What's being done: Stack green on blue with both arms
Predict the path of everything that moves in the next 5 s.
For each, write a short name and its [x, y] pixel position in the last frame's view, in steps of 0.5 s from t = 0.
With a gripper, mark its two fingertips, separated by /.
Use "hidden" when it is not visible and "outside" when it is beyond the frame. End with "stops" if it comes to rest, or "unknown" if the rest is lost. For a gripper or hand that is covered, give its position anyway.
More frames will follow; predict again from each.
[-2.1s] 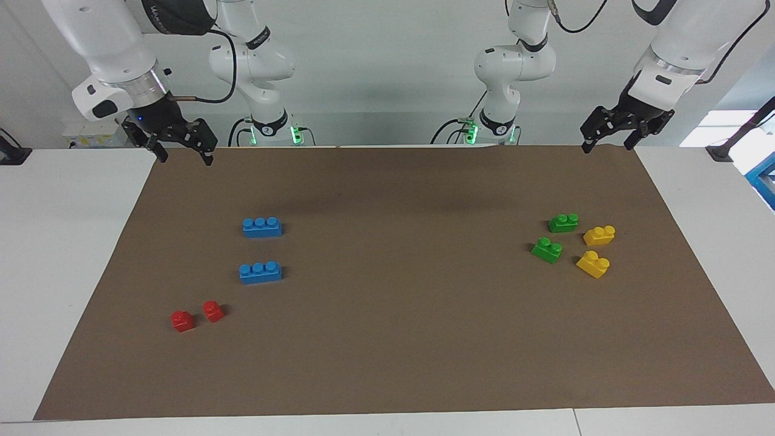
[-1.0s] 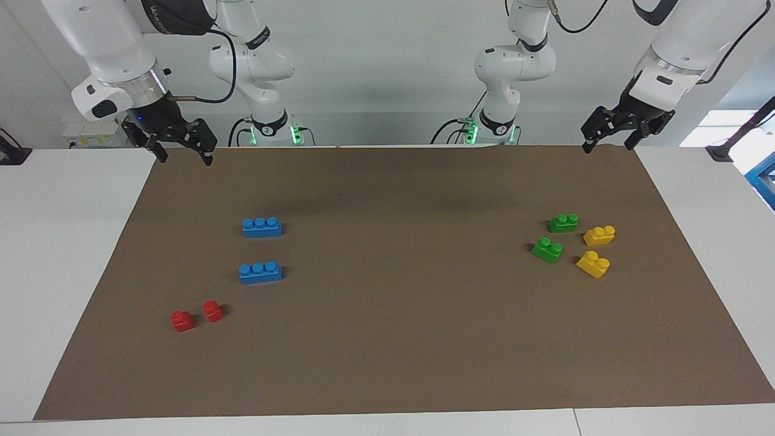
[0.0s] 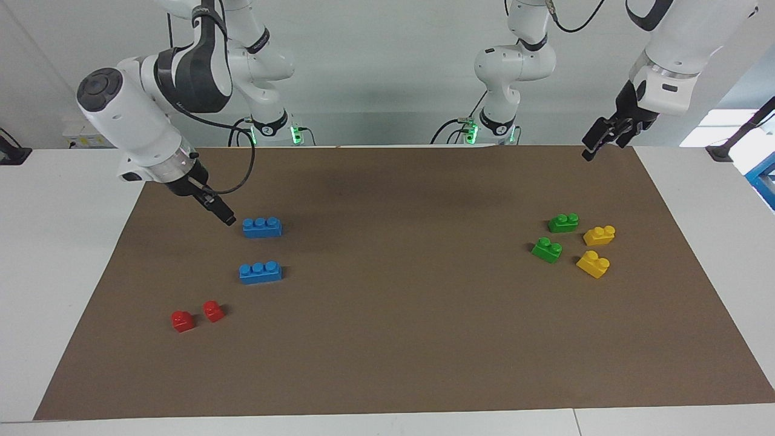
robot's left gripper: [589, 157]/[620, 145] [587, 184]/[604, 164] [582, 203]/[590, 180] [572, 231]/[578, 206] [562, 252]/[570, 228] [556, 258]/[564, 234] [550, 262]/[558, 239] [548, 264]/[556, 241] [550, 265]/[556, 246] [553, 266]/[558, 248] [554, 265]/[557, 255]
robot's right gripper: [209, 201]/[231, 221] [221, 211]/[231, 238] [230, 224]/[235, 253] [237, 238]/[240, 267] [244, 243]/[246, 273] [249, 249]/[252, 279] [243, 255]/[246, 284] [245, 259]/[247, 288] [245, 261]/[246, 288] [248, 265]/[250, 285] [251, 270]/[252, 281]

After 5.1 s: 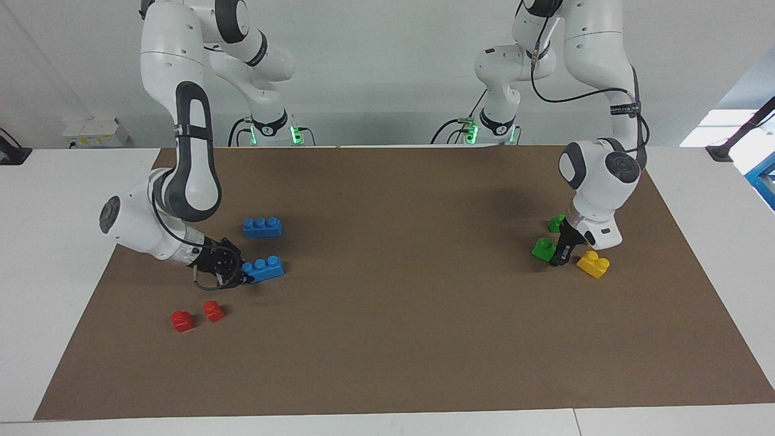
blue three-stud brick: [263, 269] [268, 268] [286, 265] [362, 246] [377, 245] [389, 246] [393, 246] stops
green two-stud brick: [546, 249] [550, 251] [551, 250] [568, 241] [526, 235] [478, 228] [441, 219] [425, 215] [422, 216] [421, 218] [414, 220]
robot's left gripper: [554, 264]/[557, 256] [558, 265]/[560, 256] [564, 265]/[567, 256] [581, 256]/[580, 245] [543, 248]/[540, 237] [491, 241]/[488, 230] [453, 231]/[451, 220] [436, 226]/[434, 216] [437, 227]/[435, 216] [436, 229]/[434, 219] [426, 233]/[425, 223]
robot's right gripper: [251, 270]/[253, 281] [260, 268]/[261, 279] [307, 253]/[308, 264] [346, 244]/[347, 256] [369, 245]/[370, 255] [377, 243]/[378, 254] [381, 243]/[381, 253] stops

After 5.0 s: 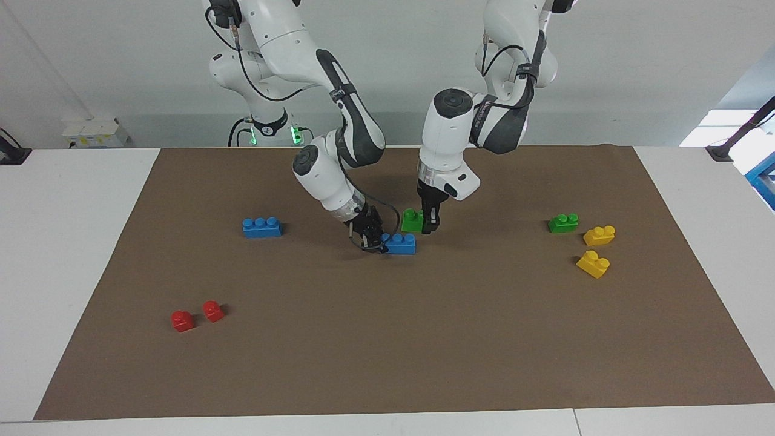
green two-stud brick: [414, 220] [408, 221] [406, 224] [404, 230] stops
robot's left gripper: [427, 233]/[426, 223] [420, 233]/[420, 224] [417, 239]/[417, 230] [416, 242]/[416, 233] [415, 245]/[415, 236] [416, 249]/[417, 232] [420, 249]/[421, 225] [459, 257]/[460, 231] [514, 261]/[518, 234] [569, 251]/[582, 226] [607, 211]/[631, 194]
robot's right gripper: [387, 241]/[386, 251] [387, 241]/[386, 251] [387, 241]/[386, 251] [387, 241]/[386, 251] [387, 241]/[386, 251] [387, 241]/[386, 251] [387, 241]/[386, 251] [387, 241]/[386, 251] [382, 236]/[382, 255] [381, 233]/[380, 256] [364, 239]/[361, 265]

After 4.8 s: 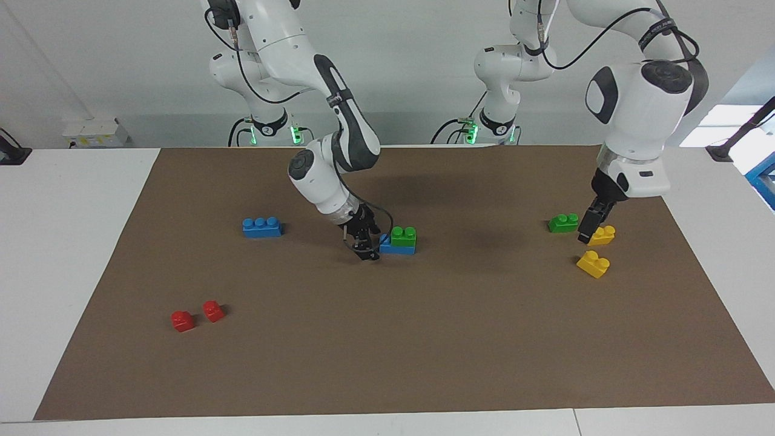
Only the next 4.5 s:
robot's left gripper: [599, 226]/[619, 205] [612, 187]/[645, 176] [613, 169]/[649, 160] [614, 164]/[650, 155] [613, 164]/[649, 155] [613, 150]/[649, 141] [607, 160]/[644, 152] stops
robot's right gripper: [373, 237]/[371, 261] [340, 242]/[336, 270] [254, 225]/[268, 248] [171, 199]/[208, 206] [156, 157]/[197, 162] [158, 132]/[201, 134] [161, 141]/[204, 142] [160, 145]/[203, 146] stops

